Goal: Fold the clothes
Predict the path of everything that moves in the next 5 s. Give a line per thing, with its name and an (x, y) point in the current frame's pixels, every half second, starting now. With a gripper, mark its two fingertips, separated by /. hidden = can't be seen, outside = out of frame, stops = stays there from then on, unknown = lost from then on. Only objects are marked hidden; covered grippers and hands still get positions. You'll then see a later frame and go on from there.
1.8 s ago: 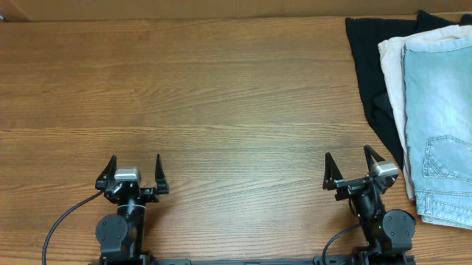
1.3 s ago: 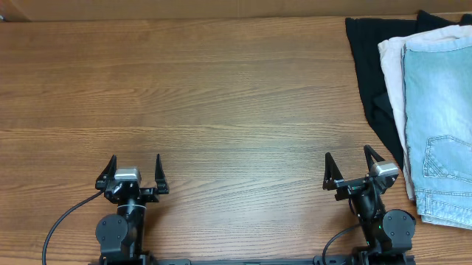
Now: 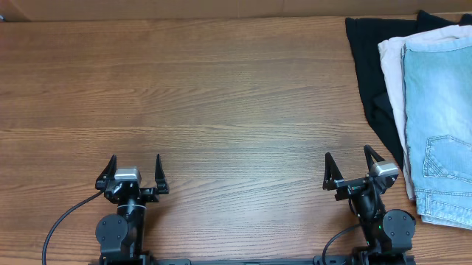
light blue denim shorts: (444, 130) (444, 130) (444, 130) (444, 130) (444, 130) (444, 130) (444, 130) (444, 130) (444, 130) (444, 130) (388, 121)
robot's left gripper: (116, 157)/(157, 155) (116, 157)/(157, 155) (115, 157)/(156, 155) (115, 155)/(156, 153) (111, 151)/(154, 150) (112, 122)/(158, 129) (149, 115)/(183, 124) (160, 112)/(191, 124) (161, 111)/(191, 123) (161, 112)/(192, 123) (161, 105)/(186, 113)
robot's right gripper: (327, 154)/(364, 147) (327, 154)/(364, 147) (327, 154)/(364, 146) (329, 152)/(367, 144) (340, 148)/(382, 138) (344, 119)/(387, 114) (322, 104)/(357, 107) (404, 122)/(430, 144) (402, 131)/(426, 151) (404, 139)/(416, 148) (404, 120)/(404, 120)

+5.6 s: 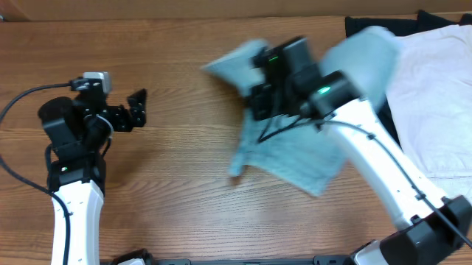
light blue denim shorts: (304, 106) (250, 118) (238, 120) (236, 120) (236, 119) (230, 110) (223, 92) (223, 92) (223, 92) (225, 94) (244, 102)
robot's left gripper: (112, 90)/(146, 92) (88, 93)/(127, 91) (140, 44)/(171, 46) (152, 59)/(181, 60) (148, 68)/(174, 69) (165, 42)/(165, 42) (174, 11)/(206, 18) (145, 27)/(184, 35) stops
robot's right gripper: (251, 103)/(251, 103) (216, 127)/(247, 119) (273, 96)/(303, 100) (271, 98)/(302, 101) (271, 99)/(302, 102) (271, 98)/(301, 101) (270, 97)/(301, 100) (247, 143)/(278, 143) (251, 157)/(280, 155) (260, 158)/(271, 158) (315, 153)/(316, 153)

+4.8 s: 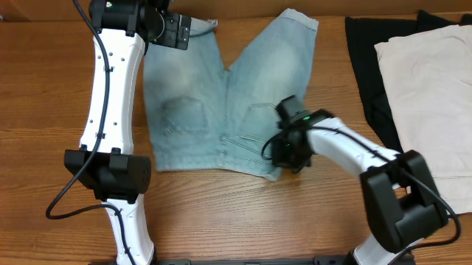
light blue denim shorts: (227, 98) (270, 107) (281, 110) (281, 110) (273, 124) (251, 158) (251, 158) (251, 158) (247, 153) (243, 149) (243, 149)
robot's left gripper: (144, 28)/(183, 35) (152, 26)/(191, 33) (188, 44)/(219, 53) (176, 43)/(208, 51) (162, 39)/(195, 46) (153, 47)/(187, 53) (189, 57)/(217, 62) (228, 70)/(232, 71) (226, 39)/(232, 41) (223, 63)/(252, 74) (176, 72)/(200, 73)
robot's right gripper: (278, 164)/(279, 164) (361, 136)/(363, 137) (332, 71)/(363, 82) (274, 87)/(298, 90) (252, 137)/(276, 131) (224, 144)/(255, 135) (249, 97)/(282, 94) (274, 93)/(307, 96) (274, 95)/(307, 97) (281, 94)/(314, 100) (285, 90)/(317, 97)

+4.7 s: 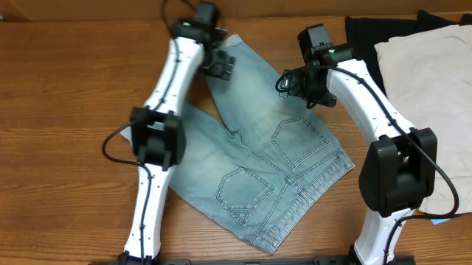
light blue denim shorts: (243, 149) (243, 149) (243, 149) (216, 146) (216, 146) (215, 146) (213, 146) (212, 146) (210, 146) (208, 140) (218, 124)
robot's left gripper: (197, 67)/(226, 73) (193, 74)/(216, 76) (215, 87)/(215, 87) (184, 76)/(194, 76) (199, 74)/(229, 80) (164, 51)/(200, 55) (162, 88)/(186, 92) (142, 96)/(174, 99) (132, 47)/(170, 46) (138, 37)/(177, 38) (146, 50)/(182, 53)
robot's right gripper: (285, 92)/(318, 99) (284, 90)/(317, 97) (285, 91)/(317, 98) (282, 95)/(315, 102) (282, 96)/(314, 103) (280, 90)/(313, 98) (281, 91)/(313, 99) (282, 96)/(314, 103) (291, 134)/(320, 142) (299, 114)/(301, 114) (305, 83)/(323, 88)

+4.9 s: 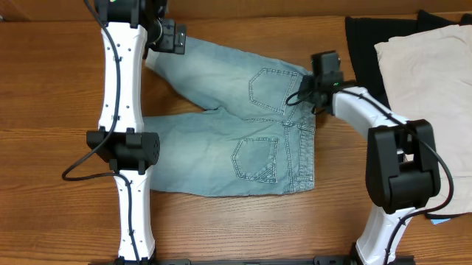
light blue denim shorts: (218, 124) (218, 123) (218, 122) (213, 123) (206, 124) (206, 124) (206, 124) (206, 124) (229, 113) (249, 107) (249, 107)
robot's left gripper: (143, 43)/(180, 46) (137, 61)/(169, 60) (151, 73)/(174, 70) (150, 77)/(150, 76) (131, 89)/(147, 88) (126, 84)/(156, 80) (118, 41)/(153, 36) (127, 24)/(165, 23) (124, 21)/(162, 21) (113, 19)/(157, 18) (140, 58)/(190, 65)
robot's right gripper: (310, 89)/(314, 90) (276, 93)/(302, 95) (273, 95)/(300, 97) (275, 100)/(302, 101) (275, 102)/(303, 104) (275, 100)/(302, 102) (286, 78)/(299, 79) (284, 90)/(284, 90) (303, 71)/(312, 73) (319, 18)/(346, 25) (361, 101)/(392, 112)

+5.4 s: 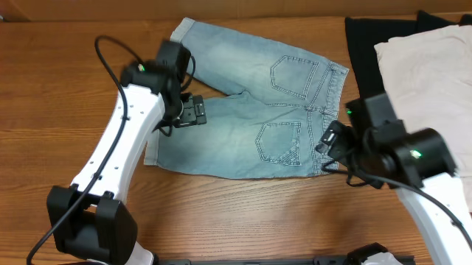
light blue denim shorts: (249, 107) (249, 107) (249, 107) (249, 107) (249, 107) (250, 108) (250, 108) (242, 107) (243, 117) (249, 108) (249, 106)
robot's left gripper: (158, 126)/(196, 118) (141, 173)/(163, 147) (154, 163)/(156, 160) (155, 161)/(155, 161) (155, 161)/(155, 161) (155, 161)/(155, 161) (146, 139)/(146, 138) (112, 111)/(113, 111) (123, 84)/(124, 84) (164, 58)/(164, 58) (161, 56)/(188, 37)
robot's right gripper: (324, 143)/(361, 167) (312, 148)/(349, 168) (312, 154)/(346, 175) (309, 165)/(330, 184) (315, 161)/(332, 178) (320, 158)/(333, 173) (328, 162)/(329, 163) (323, 172)/(324, 173) (320, 169)/(321, 169) (327, 153)/(328, 153) (317, 127)/(341, 153)

